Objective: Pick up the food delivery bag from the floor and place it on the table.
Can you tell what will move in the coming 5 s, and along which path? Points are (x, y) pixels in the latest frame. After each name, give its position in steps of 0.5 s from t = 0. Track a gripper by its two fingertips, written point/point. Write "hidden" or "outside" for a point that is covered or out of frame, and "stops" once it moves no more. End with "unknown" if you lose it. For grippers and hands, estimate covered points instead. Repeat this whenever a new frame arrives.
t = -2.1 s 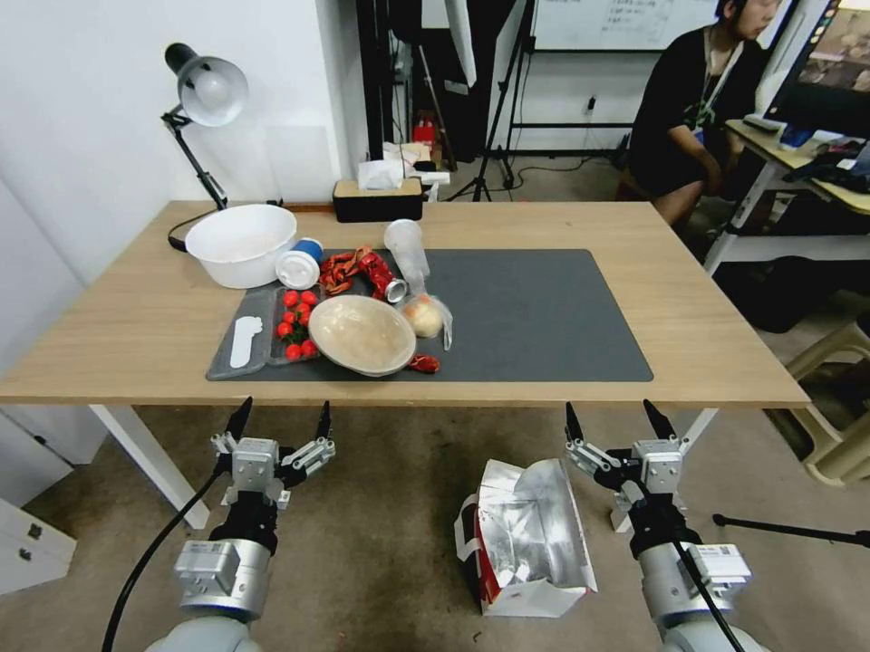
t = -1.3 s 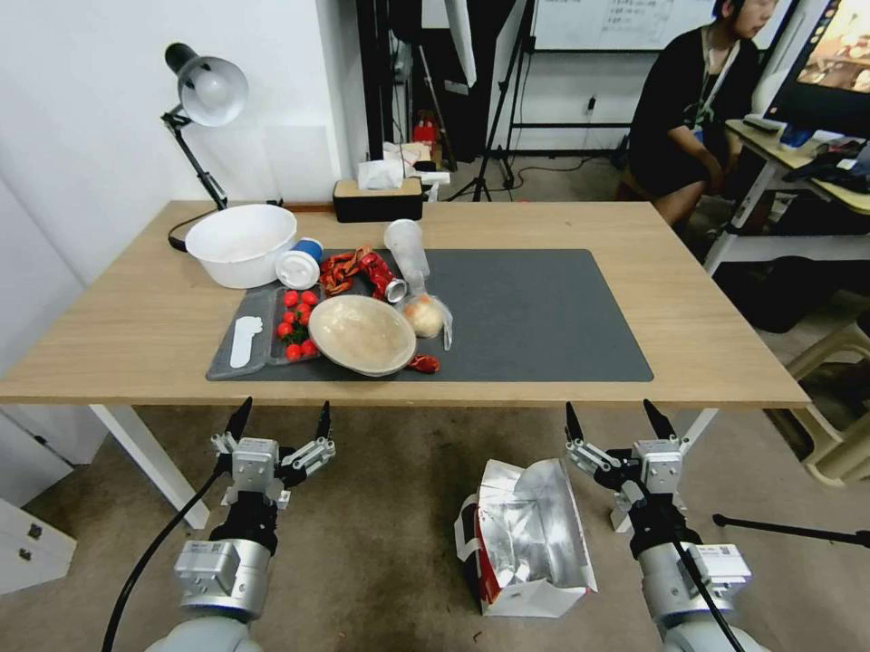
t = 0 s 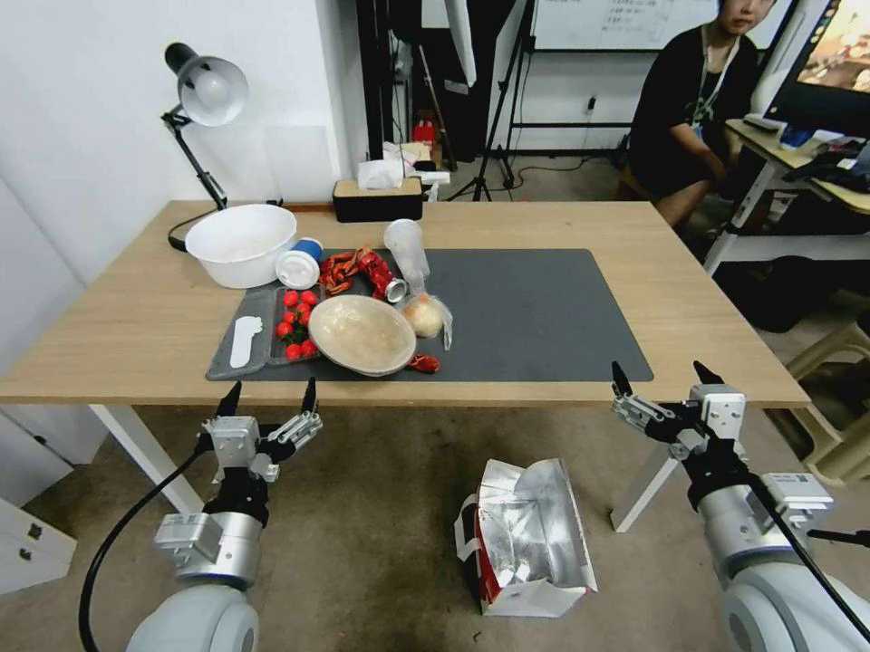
red and white delivery bag: (527, 539) (528, 539) (529, 538) (531, 534) (533, 531) (534, 528) (536, 526) (537, 522) (539, 518) (542, 515) (544, 511)

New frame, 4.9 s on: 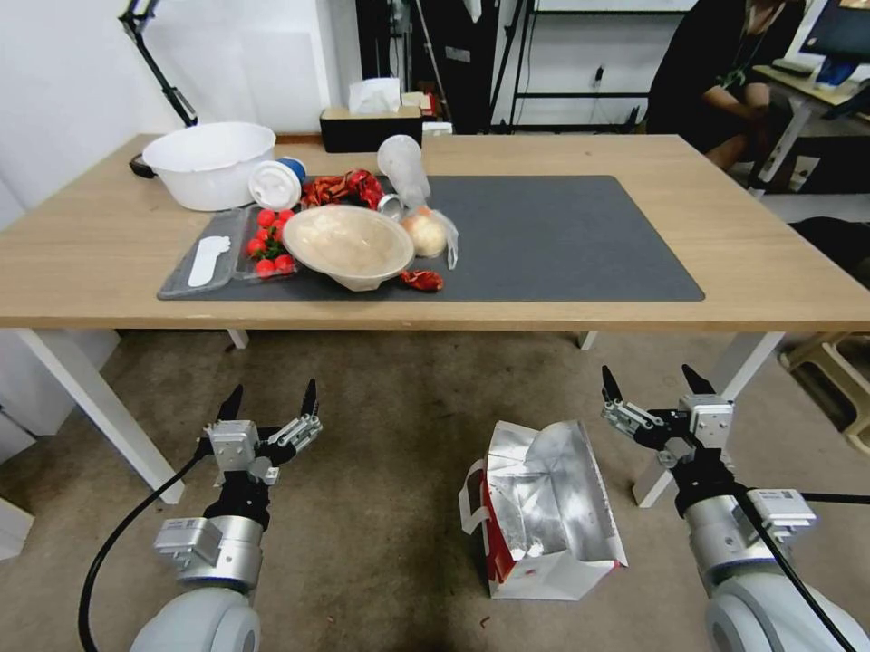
red and white delivery bag: (544, 512) (546, 508) (549, 505) (552, 501) (554, 497) (557, 493) (559, 488) (561, 484) (564, 479) stops

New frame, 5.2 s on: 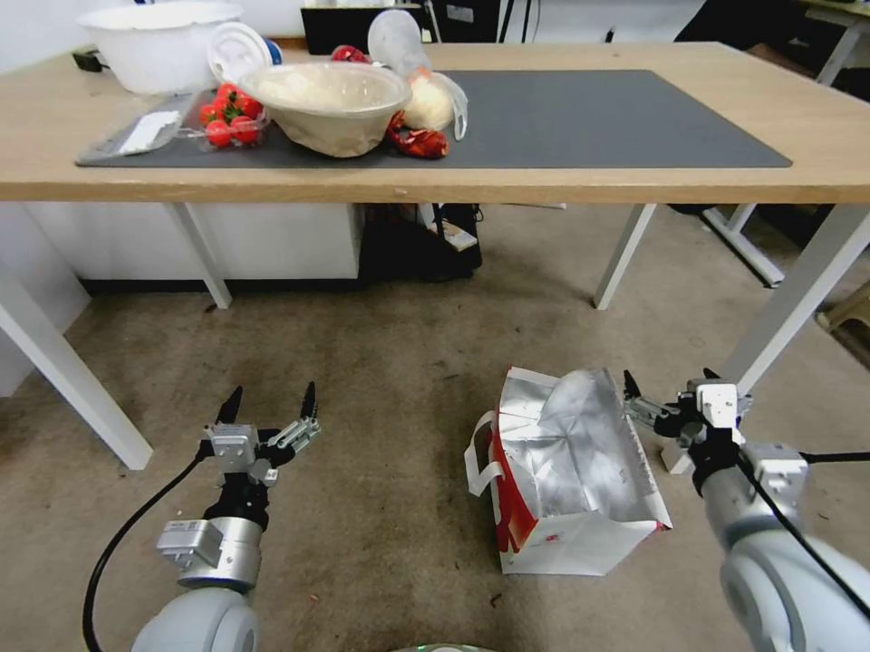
red and white delivery bag: (567, 474) (567, 475) (567, 475) (567, 475) (568, 475) (567, 474) (565, 471) (579, 493) (587, 512) (597, 520) (602, 526)
robot's right gripper: (703, 370)/(625, 372) (701, 383)/(634, 385) (663, 385)/(605, 385) (634, 395)/(581, 397) (618, 401)/(596, 402) (604, 405)/(604, 405) (587, 391)/(587, 391) (550, 369)/(550, 369) (548, 392)/(548, 392) (558, 407)/(558, 407) (559, 409)/(560, 410)

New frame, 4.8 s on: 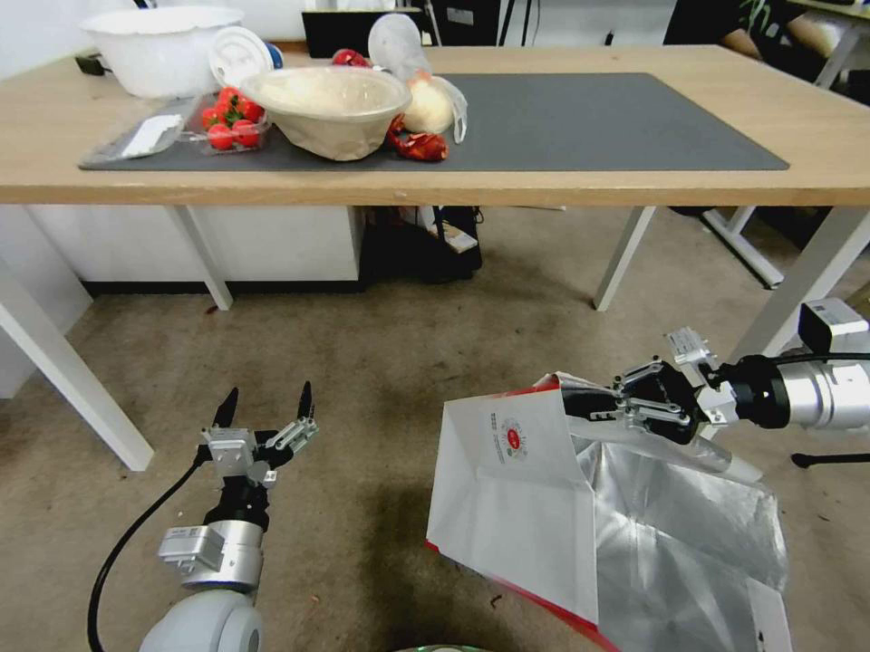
robot's right gripper: (562, 405)/(562, 405) (557, 414)/(557, 414) (555, 415)/(555, 416) (555, 418)/(555, 419) stops

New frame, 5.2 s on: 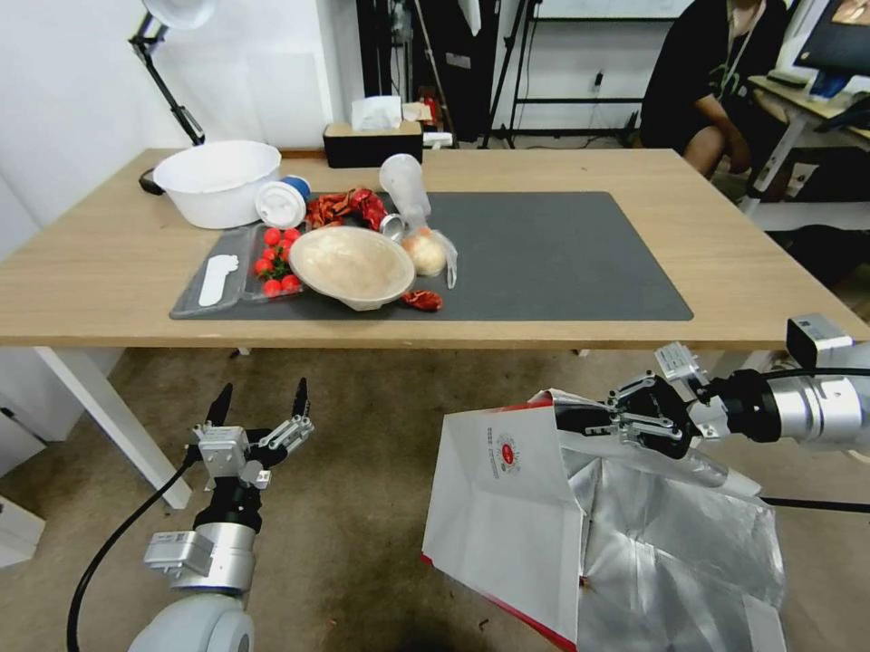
red and white delivery bag: (601, 534) (601, 533) (601, 532) (601, 531) (602, 530) (602, 530) (602, 529) (594, 520) (578, 492) (530, 356) (567, 285)
robot's right gripper: (555, 424)/(555, 424) (556, 423)/(556, 423) (556, 422)/(556, 423) (557, 422)/(557, 422) (557, 421)/(557, 422) (558, 421)/(558, 421) (558, 421)/(558, 421) (555, 413)/(555, 413) (553, 377)/(553, 378) (554, 207)/(554, 207) (644, 68)/(644, 68)

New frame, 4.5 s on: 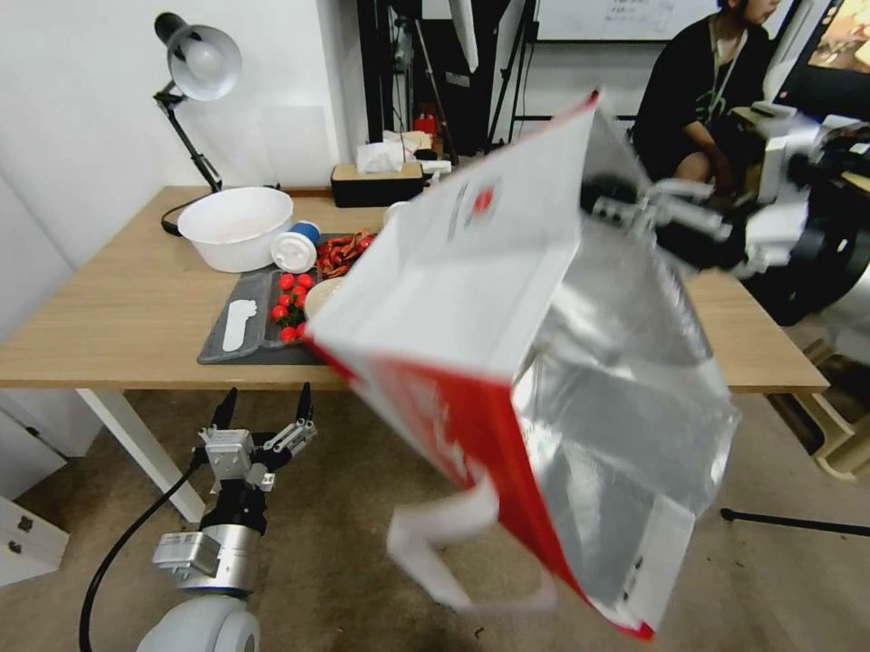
red and white delivery bag: (530, 356) (567, 285) (604, 213) (633, 229) (645, 232) (636, 223) (635, 216) (631, 210) (630, 215) stops
robot's right gripper: (554, 207)/(554, 207) (644, 68)/(644, 68) (711, 53)/(711, 53) (745, 98)/(744, 98) (725, 142)/(725, 142) (718, 160)/(718, 160) (733, 151)/(719, 142) (784, 120)/(745, 96) (712, 131)/(686, 138) (622, 241)/(580, 275) (672, 296)/(602, 313)

